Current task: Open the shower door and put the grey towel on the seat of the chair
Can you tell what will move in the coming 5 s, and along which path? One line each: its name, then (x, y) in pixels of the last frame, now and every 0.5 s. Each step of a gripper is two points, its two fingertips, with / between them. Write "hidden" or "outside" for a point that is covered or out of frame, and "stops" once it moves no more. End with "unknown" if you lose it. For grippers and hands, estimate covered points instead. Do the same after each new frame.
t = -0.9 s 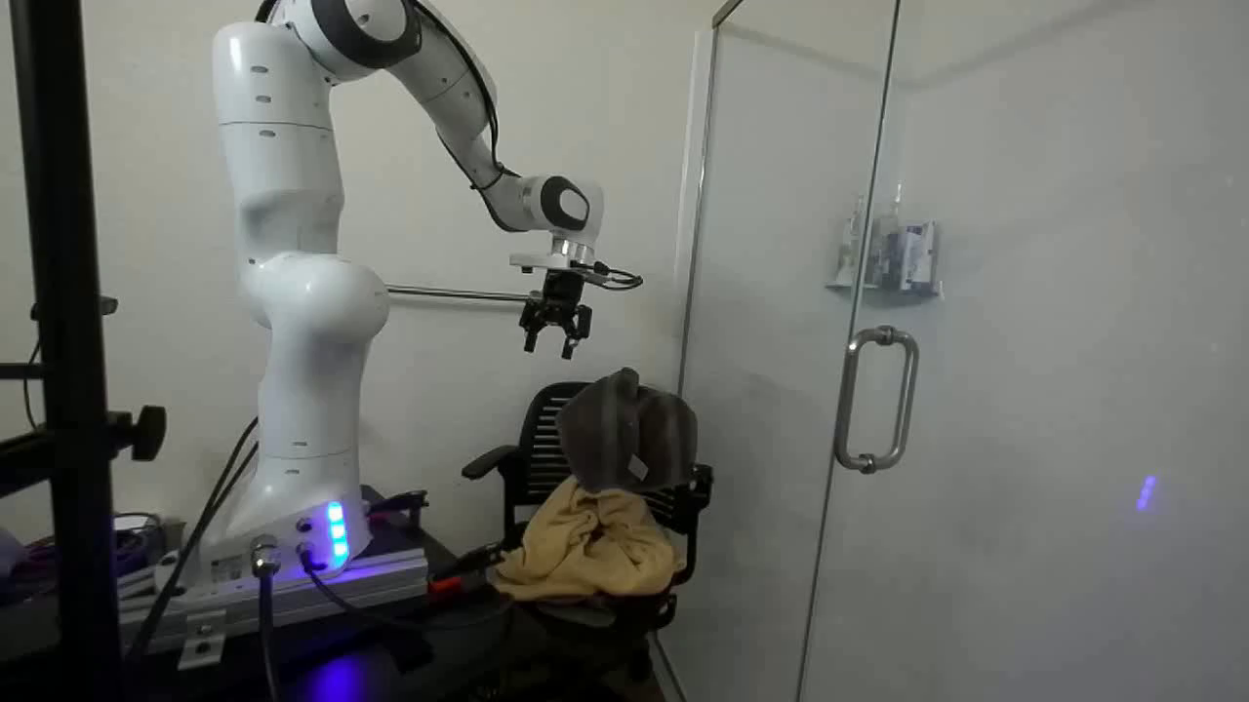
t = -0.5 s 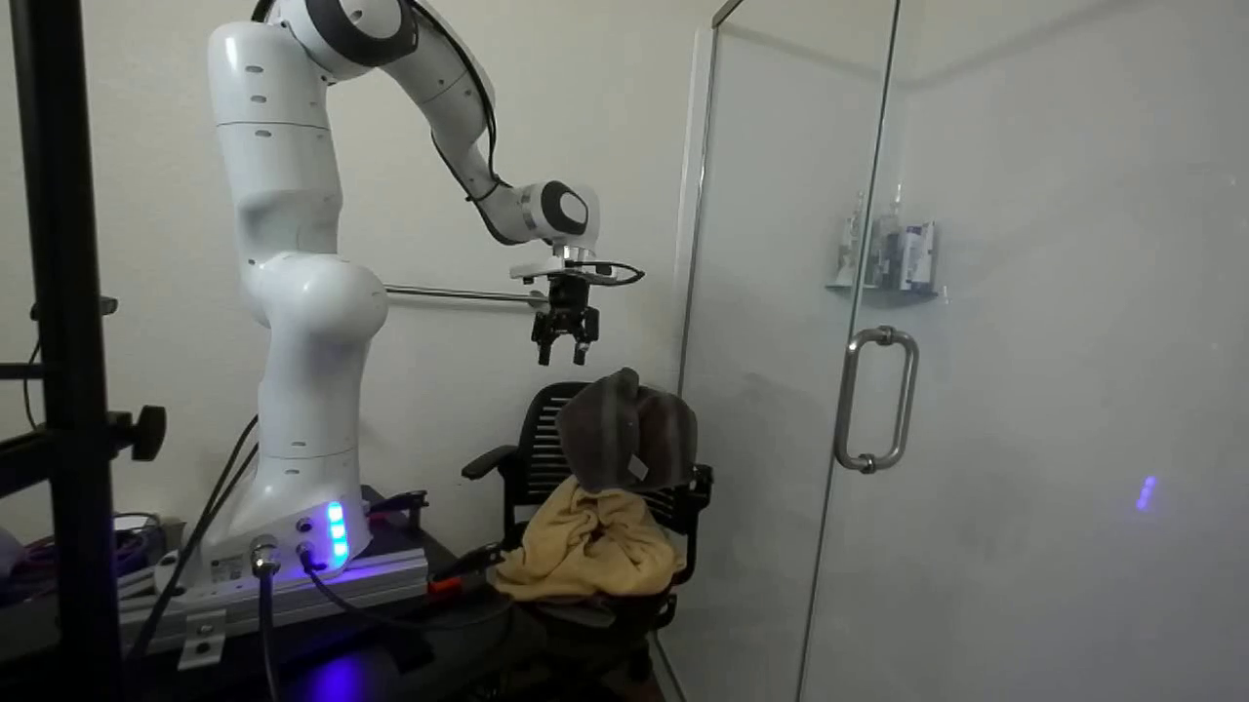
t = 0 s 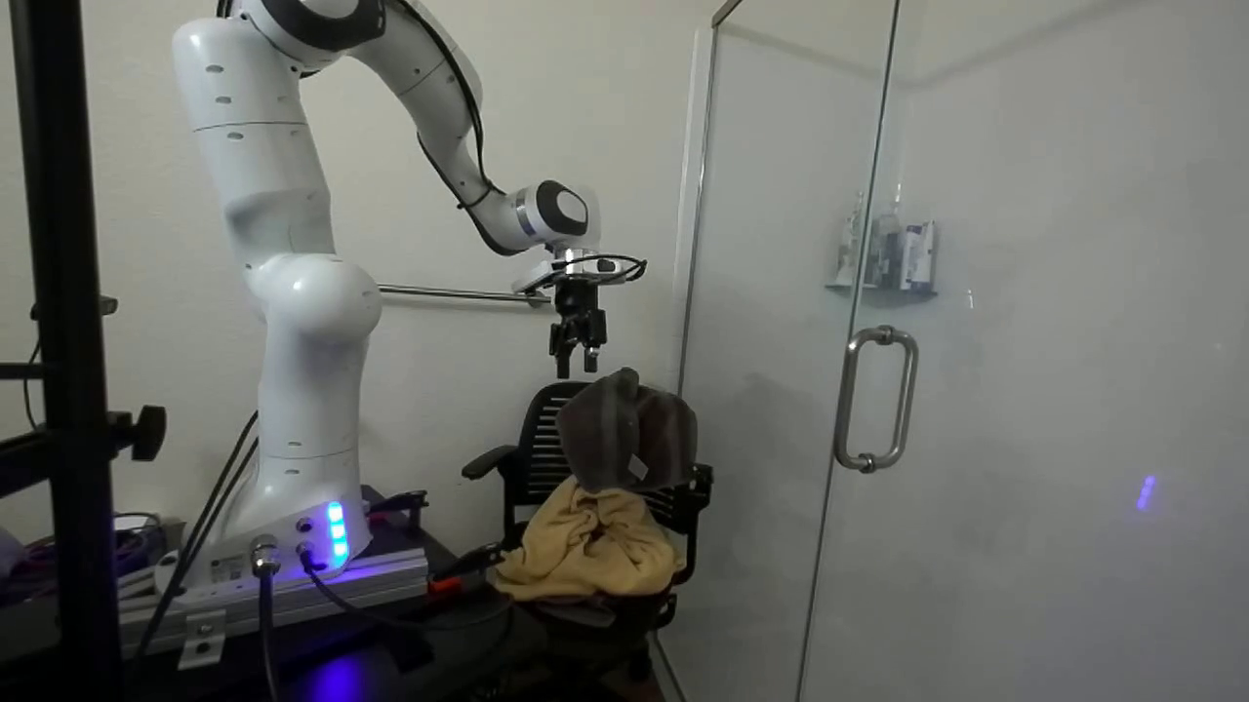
gripper: (592, 372)/(565, 378) (603, 366)/(583, 376) (643, 343)/(637, 357) (646, 355)/(647, 361) (693, 341)/(675, 345) (739, 348)/(724, 354) (747, 374)/(725, 369) (790, 423)/(760, 416) (836, 416)/(805, 410) (841, 412)/(816, 401) (855, 399)/(820, 398)

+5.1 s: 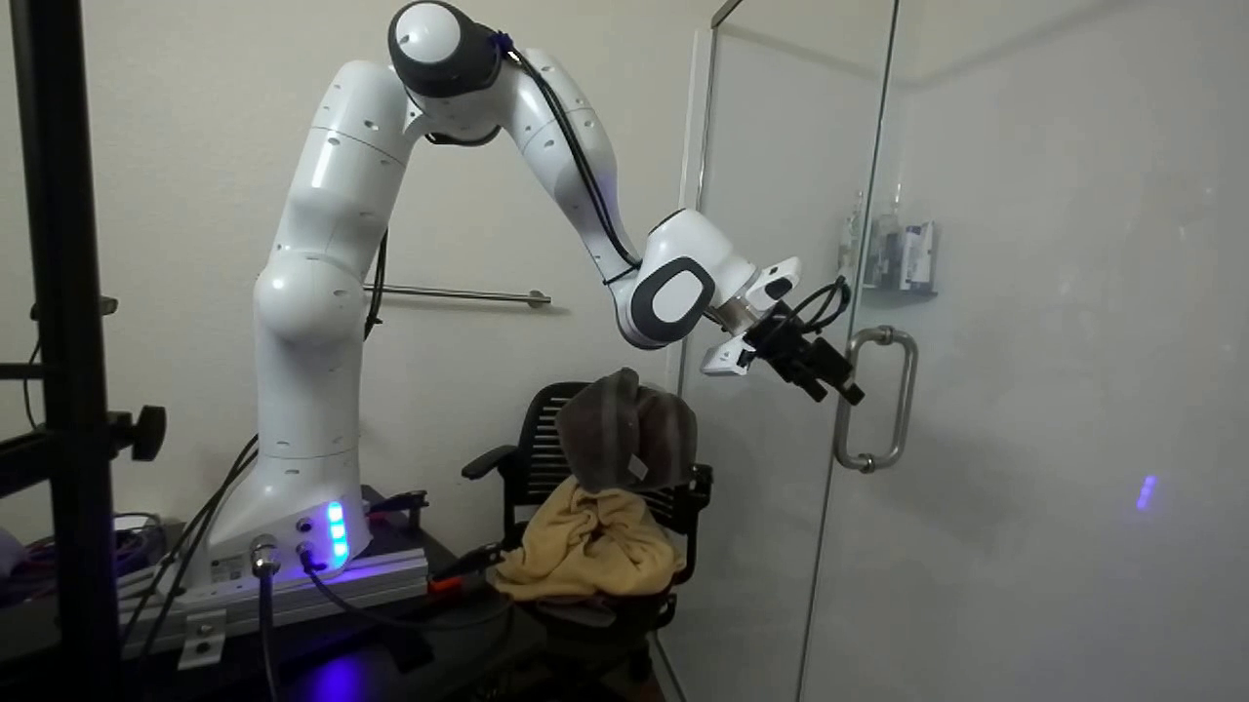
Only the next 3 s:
gripper: (857, 398)/(822, 397) (852, 392)/(821, 388) (853, 390)/(824, 385) (866, 382)/(837, 378) (870, 376)/(853, 375) (864, 380)/(857, 379) (857, 378)/(852, 378)

